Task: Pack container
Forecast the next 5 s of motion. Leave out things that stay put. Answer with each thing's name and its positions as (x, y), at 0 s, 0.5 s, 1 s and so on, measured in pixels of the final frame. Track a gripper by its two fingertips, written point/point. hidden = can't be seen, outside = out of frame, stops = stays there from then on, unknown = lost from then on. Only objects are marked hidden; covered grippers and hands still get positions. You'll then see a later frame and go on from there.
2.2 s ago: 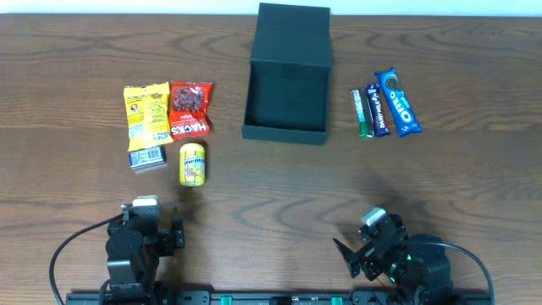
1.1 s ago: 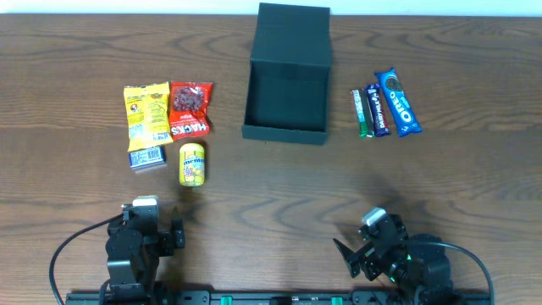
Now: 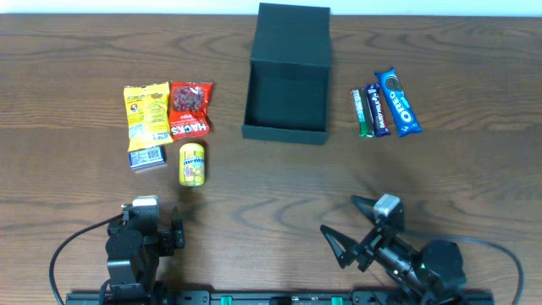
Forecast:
dark green box with hinged lid: (288, 75) (288, 75) (288, 75) (288, 75) (288, 89) (288, 101) (286, 109) (282, 114) stops
robot's right gripper: (322, 227)/(349, 202) (325, 207)/(347, 209) (315, 135)/(349, 137) (322, 107)/(342, 105) (332, 127)/(332, 127) (335, 147)/(335, 147) (329, 157)/(329, 157) (324, 161)/(324, 161) stops

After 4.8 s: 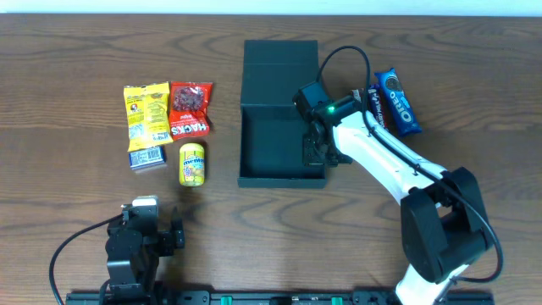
robot's right gripper: (324, 162)/(324, 162) (326, 162)/(326, 162) (328, 162)/(328, 162) (323, 164)/(340, 164) (329, 89)/(381, 90) (375, 115)/(437, 112) (390, 48)/(447, 47) (388, 73)/(430, 64) (392, 95)/(427, 88) (386, 111)/(416, 105) (386, 116)/(408, 112)

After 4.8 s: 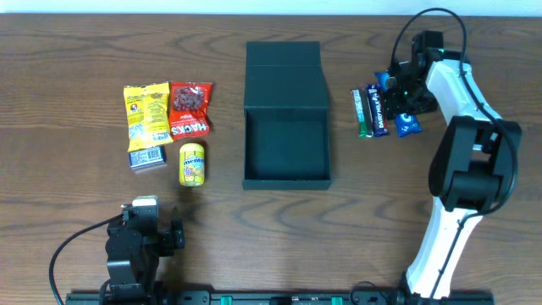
blue Oreo pack: (398, 103) (397, 103) (398, 81) (341, 84) (292, 112) (287, 127) (287, 132) (288, 135) (288, 137) (288, 132) (287, 130)
robot's right gripper: (386, 116)/(411, 111) (390, 113)/(404, 110) (398, 91)/(413, 89) (331, 100)/(338, 89) (298, 124)/(299, 111) (295, 140)/(296, 127) (293, 139)/(295, 118) (287, 147)/(287, 147) (295, 153)/(295, 153) (299, 143)/(299, 143) (298, 141)/(298, 141)

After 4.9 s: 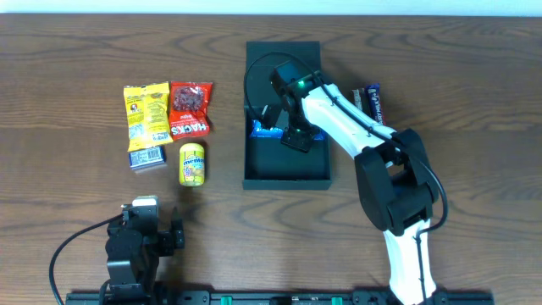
red Hacks candy bag: (191, 109) (191, 109) (191, 109) (191, 109) (191, 109) (191, 109) (191, 109) (191, 109) (191, 109) (191, 106) (191, 93)
robot's left gripper: (131, 211)/(174, 210) (131, 211)/(174, 210) (131, 211)/(174, 210) (131, 211)/(174, 210) (146, 210)/(185, 204) (157, 186)/(176, 171) (136, 129)/(174, 114) (169, 103)/(206, 97) (168, 108)/(204, 106) (176, 112)/(199, 111) (187, 85)/(188, 84)
robot's right gripper: (299, 142)/(299, 142) (307, 107)/(307, 107) (364, 49)/(364, 49) (346, 58)/(354, 53) (316, 111)/(344, 93) (320, 124)/(348, 108) (317, 103)/(345, 82) (322, 101)/(352, 79) (322, 101)/(353, 79) (322, 101)/(353, 79) (324, 95)/(355, 74)

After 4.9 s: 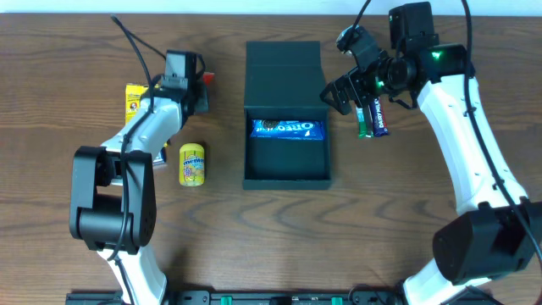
red Hacks candy bag: (191, 93) hidden hidden (269, 136) (271, 141) (272, 145) (272, 150) (271, 154) stops
robot's left gripper: (187, 92)/(188, 92) (207, 74)/(208, 74) (256, 118)/(257, 118) (269, 148)/(269, 148) (271, 150)/(272, 150) (256, 150)/(287, 152) (281, 150)/(281, 150) (278, 154)/(278, 154) (270, 136)/(271, 136) (274, 168)/(274, 168) (273, 176)/(273, 176)
robot's right gripper: (322, 96)/(353, 74) (365, 80)/(400, 69) (382, 67)/(420, 57) (389, 65)/(427, 56) (387, 73)/(424, 65) stops

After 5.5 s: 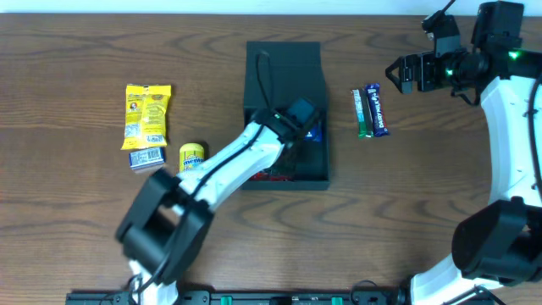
robot's left gripper: (270, 163)/(271, 163) (269, 159)/(270, 159) (260, 163)/(260, 163) (262, 148)/(263, 149) (219, 121)/(220, 121) (233, 154)/(234, 154) (234, 155)/(234, 155) (162, 113)/(179, 108) (144, 119)/(176, 115) (138, 121)/(166, 118) (132, 121)/(160, 117)
robot's right gripper: (387, 72)/(425, 65) (387, 71)/(425, 64) (388, 71)/(425, 64) (387, 73)/(424, 66) (372, 88)/(372, 88) (338, 117)/(338, 117) (328, 119)/(328, 119) (340, 111)/(340, 111) stops

